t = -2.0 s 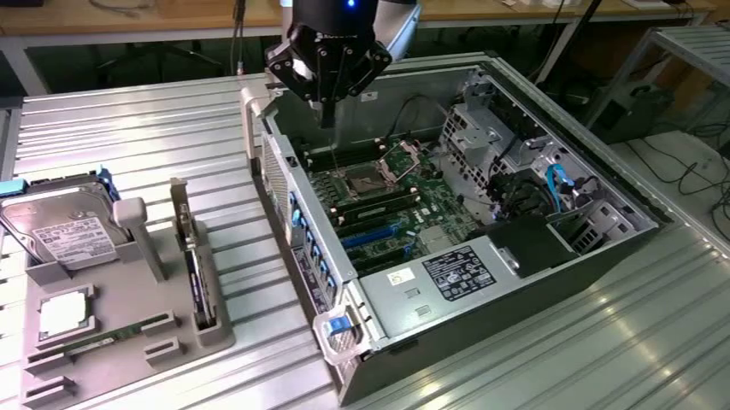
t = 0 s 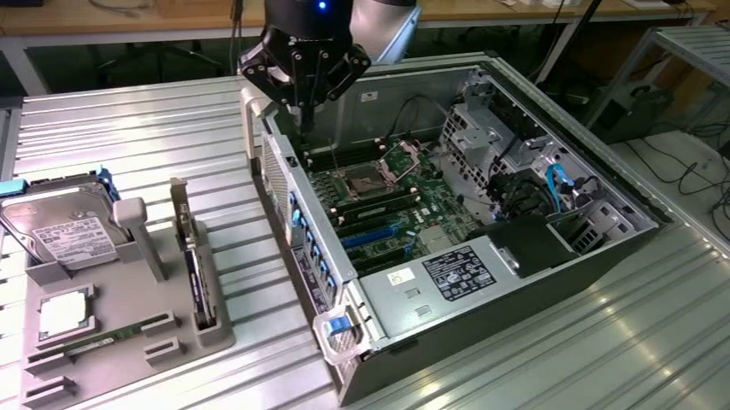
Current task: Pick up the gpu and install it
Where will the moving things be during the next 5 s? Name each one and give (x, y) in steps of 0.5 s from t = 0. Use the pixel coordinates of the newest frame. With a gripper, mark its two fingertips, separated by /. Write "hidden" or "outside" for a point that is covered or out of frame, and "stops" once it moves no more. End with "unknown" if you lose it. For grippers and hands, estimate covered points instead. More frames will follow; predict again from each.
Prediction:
gripper: (306, 128)/(305, 128) (301, 129)/(301, 129) (296, 130)/(296, 131) (291, 132)/(291, 132) (285, 134)/(285, 134) (281, 135)/(281, 135) (277, 136)/(276, 137) (273, 138)/(272, 138) (269, 139)/(268, 139) (264, 141)/(264, 141) (260, 142)/(260, 142)

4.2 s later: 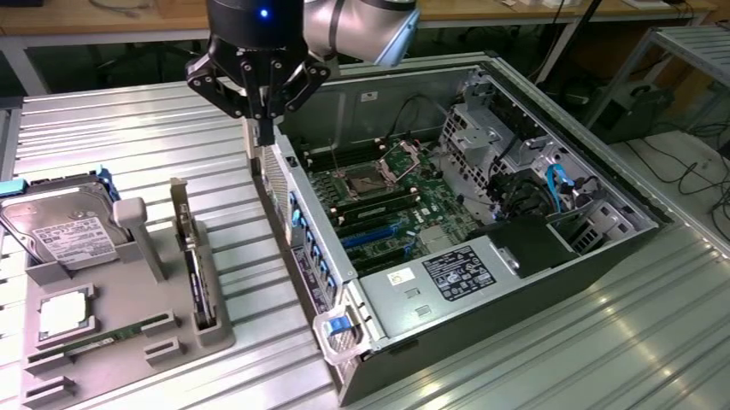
gripper: (267, 140)/(267, 140) (263, 141)/(262, 141) (259, 143)/(258, 143) (254, 144)/(254, 144) (249, 146)/(248, 147) (244, 148)/(243, 149) (238, 151)/(237, 151) (231, 154)/(231, 154) (225, 156)/(225, 156) (220, 158)/(220, 159) (215, 161)/(214, 161)

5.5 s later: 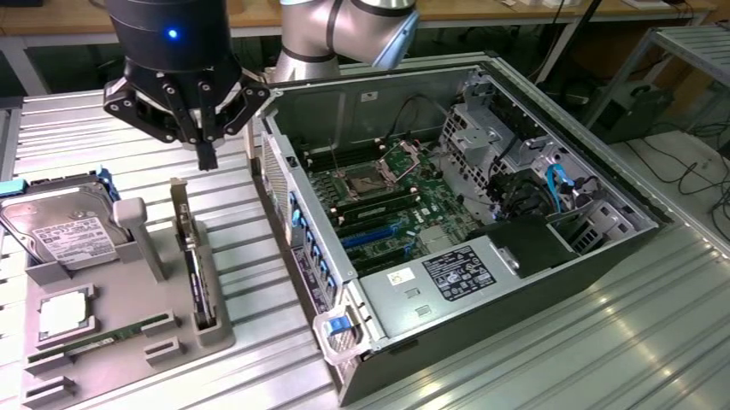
gripper: (211, 163)/(210, 163) (205, 166)/(204, 166) (200, 168)/(199, 168) (193, 171)/(193, 171) (186, 174)/(186, 174) (180, 176)/(179, 177) (172, 179)/(171, 179) (165, 182)/(164, 182) (158, 185)/(157, 185) stops

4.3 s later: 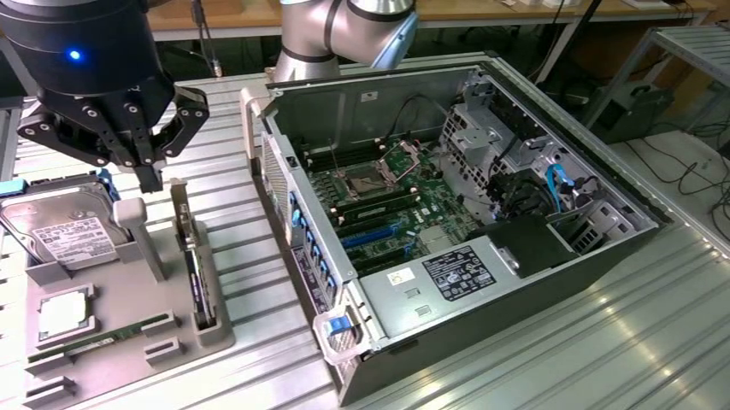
gripper: (155, 186)/(154, 186) (154, 186)/(154, 186) (154, 186)/(154, 186) (154, 186)/(154, 186) (165, 184)/(143, 188) (182, 179)/(122, 189) (182, 180)/(123, 190) (183, 182)/(124, 192) (184, 184)/(125, 194) (184, 186)/(126, 197) (185, 189)/(128, 200)

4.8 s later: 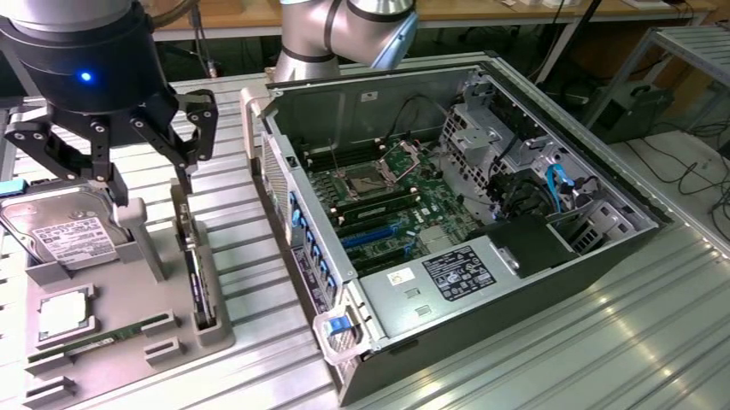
gripper: (185, 188)/(127, 198) (186, 191)/(129, 202) (187, 195)/(130, 205) (188, 197)/(132, 208) (189, 201)/(133, 211) (190, 204)/(135, 215) (191, 207)/(136, 218) (192, 211)/(137, 221) (193, 213)/(139, 224) (193, 216)/(140, 227) (194, 219)/(141, 230)

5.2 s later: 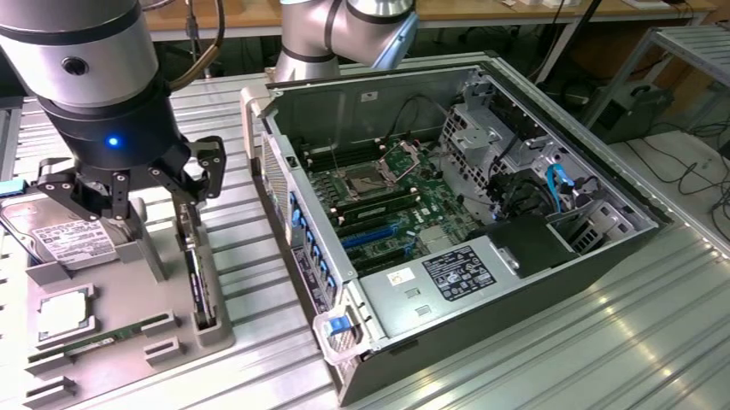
gripper: (195, 220)/(142, 232) (195, 224)/(143, 235) (196, 227)/(144, 238) (197, 231)/(145, 242) (199, 236)/(147, 247) (200, 239)/(148, 250) (201, 242)/(149, 254) (201, 245)/(151, 257) (204, 246)/(154, 258) (207, 250)/(157, 261) (208, 252)/(159, 264)

